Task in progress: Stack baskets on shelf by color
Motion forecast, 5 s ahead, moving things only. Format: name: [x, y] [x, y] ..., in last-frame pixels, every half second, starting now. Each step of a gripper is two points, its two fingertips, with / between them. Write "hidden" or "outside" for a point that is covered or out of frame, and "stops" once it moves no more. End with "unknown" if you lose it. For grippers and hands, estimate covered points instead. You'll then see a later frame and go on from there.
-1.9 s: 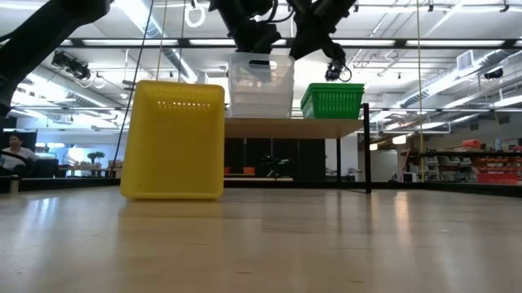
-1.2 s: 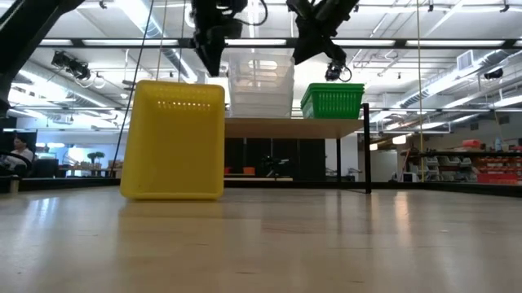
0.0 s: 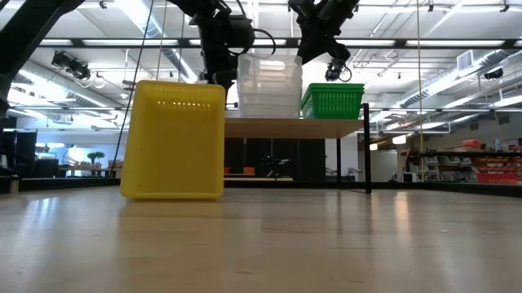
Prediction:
stack of yellow baskets: [173, 140] [173, 140] [173, 140] [173, 140] [173, 140] [173, 140] [169, 141] [167, 143] [174, 150] [182, 164] [185, 170]
robot's left gripper: [223, 110]/[225, 111] [220, 108]/[222, 109] [215, 55]/[218, 54] outside [172, 45]/[167, 42] [153, 59]/[152, 63] [157, 66]/[151, 75] [153, 90]/[146, 107] [204, 105]/[202, 119] [199, 120]/[200, 128] [195, 118]/[201, 118]
robot's right gripper: [295, 63]/[297, 65] [294, 64]/[297, 66] [301, 38]/[305, 44] [322, 29]/[325, 35] [342, 21]/[346, 31] [356, 18]/[361, 29] [352, 25]/[358, 34] [350, 29]/[357, 36] stops

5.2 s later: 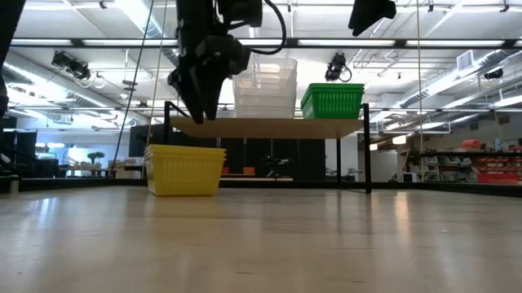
stack of yellow baskets: [185, 170] [185, 170] [183, 170] [186, 149] [193, 81] [196, 38] [193, 50] [192, 74] [199, 87] [204, 98] [201, 98]
robot's left gripper: [198, 122]/[210, 118] [180, 149]/[190, 145] [164, 181]/[170, 183] [169, 171]/[169, 171] [175, 80]/[175, 79] [190, 22]/[190, 22] [180, 38]/[180, 38] [179, 72]/[178, 72] [183, 94]/[183, 93] [190, 104]/[189, 104] [186, 105]/[186, 105]
robot's right gripper: [350, 29]/[354, 36] [356, 28]/[359, 36] [356, 28]/[359, 36] [364, 30]/[366, 38] [380, 33]/[382, 41] [379, 33]/[381, 41] [384, 28]/[385, 35] [388, 23]/[389, 30] [387, 23]/[388, 30] stops

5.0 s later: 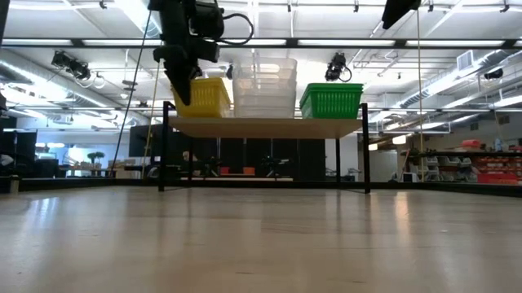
robot's left gripper: [186, 105]/[186, 105] [187, 103]/[186, 102] [193, 89]/[192, 88] [207, 55]/[207, 53] [187, 92]/[186, 91] [191, 96]/[188, 94] [188, 98]/[184, 97] [184, 80]/[182, 77] [186, 5]/outside outside [155, 24]/[155, 24]
robot's right gripper: [384, 22]/[385, 29] [383, 22]/[383, 29] [382, 22]/[383, 29] outside/[392, 7] outside/[394, 4] outside/[394, 4] outside/[394, 4] outside/[393, 6] outside/[392, 1] outside [372, 43]/[371, 43]

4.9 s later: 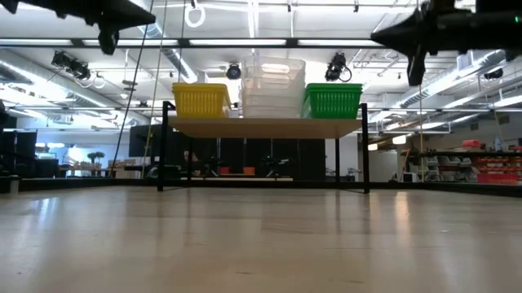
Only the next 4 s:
robot's left gripper: [157, 19]/[157, 19] [156, 33]/[156, 32] [148, 57]/[148, 57] [145, 88]/[144, 86] stops
robot's right gripper: [369, 35]/[369, 36] [377, 64]/[377, 64] [377, 82]/[377, 83] [378, 97]/[378, 98] stops

